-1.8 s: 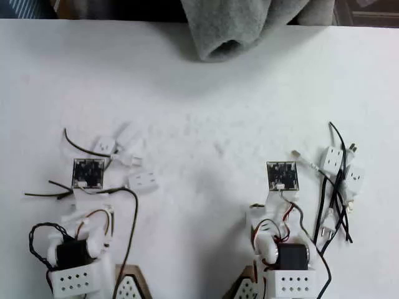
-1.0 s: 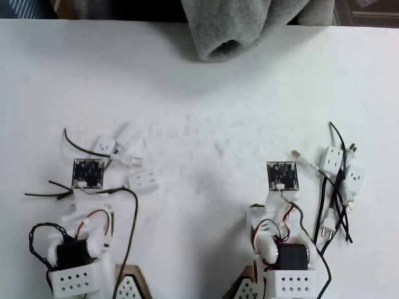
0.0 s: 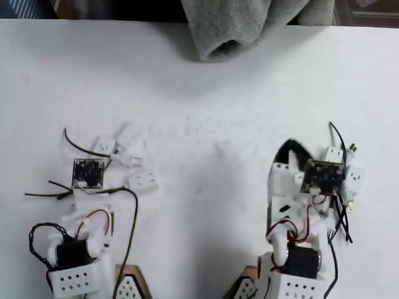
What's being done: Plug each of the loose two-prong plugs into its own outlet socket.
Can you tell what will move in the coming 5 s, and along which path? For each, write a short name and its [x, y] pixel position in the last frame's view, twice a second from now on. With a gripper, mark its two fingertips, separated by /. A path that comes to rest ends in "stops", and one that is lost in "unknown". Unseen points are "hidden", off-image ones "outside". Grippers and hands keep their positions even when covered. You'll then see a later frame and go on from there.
white outlet socket with black cord: [331, 162] [331, 162] hidden hidden hidden hidden hidden hidden [248, 102] [243, 106] [238, 110]
white two-prong plug with black cord: [348, 155] [348, 155] hidden hidden hidden hidden hidden hidden [338, 154] stops
right gripper: [289, 140]/[294, 140] [309, 138]/[355, 148] [317, 137]/[359, 150] [316, 140]/[355, 154] [312, 148]/[345, 160] [315, 153]/[342, 164] [316, 152]/[340, 161] [285, 125]/[308, 131] [246, 90]/[267, 91] [255, 74]/[279, 74] [264, 57]/[290, 56]

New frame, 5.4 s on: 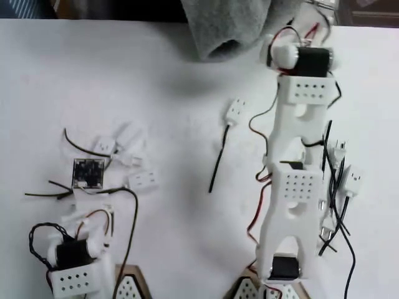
white two-prong plug with black cord: [125, 159] [125, 159] [125, 159] [125, 159] [125, 159] [125, 159] [126, 156] [125, 146] [137, 146] [160, 177] [157, 214]
white outlet socket with black cord: [104, 148] [104, 148] [104, 148] [104, 148] [104, 148] hidden hidden hidden hidden hidden [90, 147]
white outlet socket with black cord: [127, 136] [127, 136] [127, 136] [127, 136] [127, 136] [127, 136] [127, 135] [124, 132] [121, 128] hidden [119, 128]
left gripper: [87, 187]/[92, 187] [92, 182]/[97, 182] [96, 177]/[102, 178] [95, 169]/[104, 171] [85, 155]/[108, 166] [99, 147]/[119, 169] [108, 141]/[115, 162] [108, 135]/[110, 146] [122, 141]/[123, 149] [144, 174]/[145, 181] [142, 211]/[143, 219]
right gripper: [271, 44]/[299, 42] [276, 36]/[306, 35] [280, 28]/[313, 28] [284, 22]/[318, 22] stops

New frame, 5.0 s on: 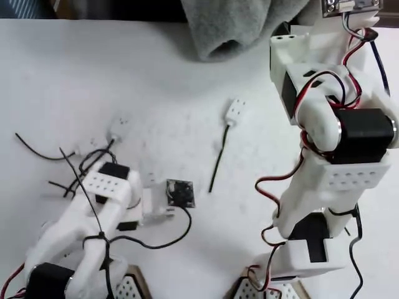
white two-prong plug with black cord: [157, 214] [159, 216] [161, 219] [160, 218] hidden hidden hidden [180, 130] hidden hidden [148, 115]
left gripper: [142, 211]/[143, 219] [145, 211]/[143, 226] [151, 211]/[147, 234] [158, 211]/[156, 232] [159, 212]/[159, 223] [179, 179]/[183, 186] [189, 147]/[198, 153] [177, 130]/[190, 137] [172, 128]/[186, 135] [143, 123]/[157, 127] [140, 116]/[153, 121]
right gripper: [284, 22]/[318, 22] [284, 22]/[318, 22] [284, 22]/[318, 22] [284, 22]/[318, 22] [284, 22]/[318, 22] [306, 19]/[339, 21] [304, 19]/[337, 20] [258, 25]/[291, 20] [178, 72]/[205, 58] [136, 120]/[159, 96] [142, 117]/[163, 90]

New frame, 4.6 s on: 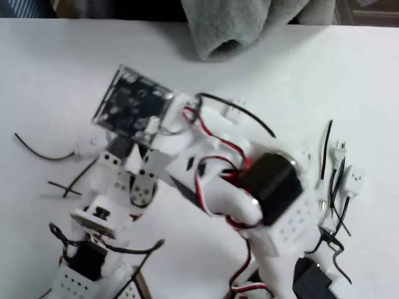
white two-prong plug with black cord: hidden [148, 115] [154, 113] [160, 111] [178, 135] [184, 151] [187, 153] [190, 154] [192, 155] hidden hidden
left gripper: [136, 121]/[150, 125] [142, 115]/[153, 120] [146, 115]/[157, 119] [151, 116]/[160, 119] [163, 107]/[169, 109] [169, 113]/[179, 117] [177, 130]/[187, 142] [182, 137]/[191, 154] [186, 142]/[195, 162] [188, 145]/[195, 161] [192, 148]/[198, 165]
right gripper: [130, 130]/[153, 103] [145, 113]/[166, 87] [155, 108]/[176, 82] [165, 102]/[186, 77] [225, 66]/[253, 52] [269, 42]/[299, 35] [289, 24]/[318, 21] [293, 20]/[321, 19] stops

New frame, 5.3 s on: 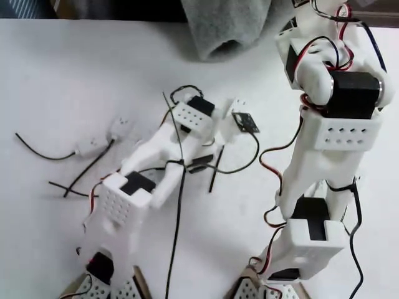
white two-prong plug with black cord: hidden hidden hidden hidden hidden hidden [220, 121] [189, 110] hidden hidden [153, 98]
left gripper: [195, 149]/[201, 168] [199, 149]/[204, 168] [203, 153]/[208, 171] [209, 149]/[214, 163] [216, 146]/[220, 155] [216, 135]/[221, 142] [214, 122]/[221, 129] [186, 107]/[197, 112] [157, 103]/[169, 107] [147, 104]/[159, 108] [146, 101]/[158, 104]
right gripper: [294, 19]/[323, 17] [294, 19]/[323, 17] [294, 19]/[323, 17] [297, 16]/[326, 16] [300, 14]/[329, 14] [315, 11]/[345, 13] [332, 8]/[364, 13] [271, 22]/[302, 20] [179, 75]/[204, 57] [145, 102]/[167, 77] [148, 100]/[168, 75]

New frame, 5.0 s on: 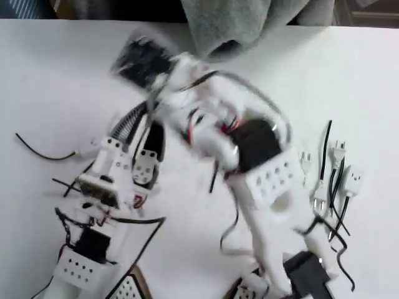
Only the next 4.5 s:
white two-prong plug with black cord: [153, 98] [152, 99] hidden [152, 96] [152, 95] [145, 91] [138, 87] hidden hidden hidden
left gripper: [146, 101]/[158, 104] [145, 100]/[157, 103] [146, 100]/[158, 103] [146, 99]/[157, 102] [145, 99]/[156, 102] [139, 92]/[149, 95] [133, 85]/[143, 88] [136, 83]/[145, 85] stops
right gripper: [148, 100]/[168, 75] [167, 87]/[188, 64] [146, 124]/[169, 93] [154, 114]/[178, 82] [182, 95]/[207, 67] [218, 62]/[244, 47] [246, 37]/[273, 34] [234, 59]/[262, 55] [227, 81]/[255, 80] [220, 100]/[251, 101]

